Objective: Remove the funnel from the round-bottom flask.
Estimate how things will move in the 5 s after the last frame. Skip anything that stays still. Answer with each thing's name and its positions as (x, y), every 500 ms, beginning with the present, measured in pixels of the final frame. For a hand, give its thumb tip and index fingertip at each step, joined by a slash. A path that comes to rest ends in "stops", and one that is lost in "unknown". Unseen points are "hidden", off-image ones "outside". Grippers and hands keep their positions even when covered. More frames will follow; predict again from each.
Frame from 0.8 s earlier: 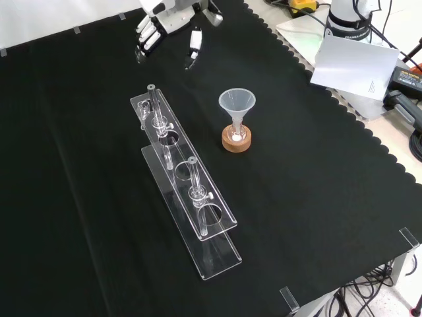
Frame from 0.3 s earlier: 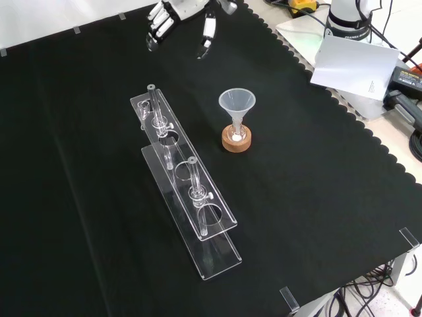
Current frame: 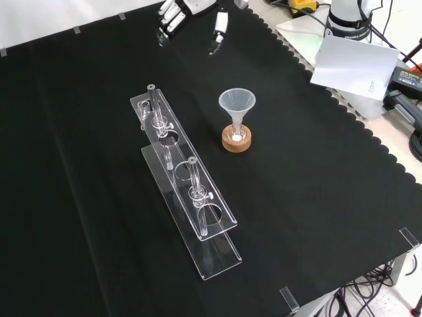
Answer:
white five-fingered robot hand: (211, 54)/(163, 46) (239, 56)/(187, 52) (258, 70)/(201, 67) (264, 80)/(204, 78) (267, 91)/(207, 90) (267, 100)/(208, 99) (268, 106)/(209, 106) (268, 111)/(210, 110) (263, 113)/(208, 112) (257, 114)/(209, 116) (253, 111)/(213, 109)

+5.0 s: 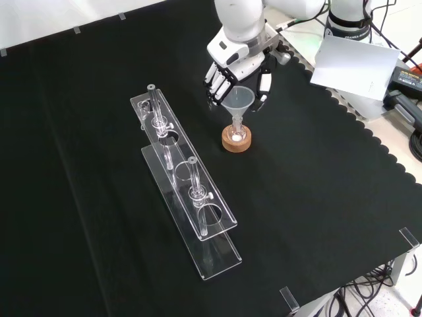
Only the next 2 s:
translucent plastic funnel: (237, 104) (240, 99) (241, 95) (245, 86) (241, 69)
white five-fingered robot hand: (253, 111)/(213, 109) (255, 107)/(216, 103) (256, 103)/(218, 100) (261, 95)/(224, 92) (258, 79)/(219, 73)

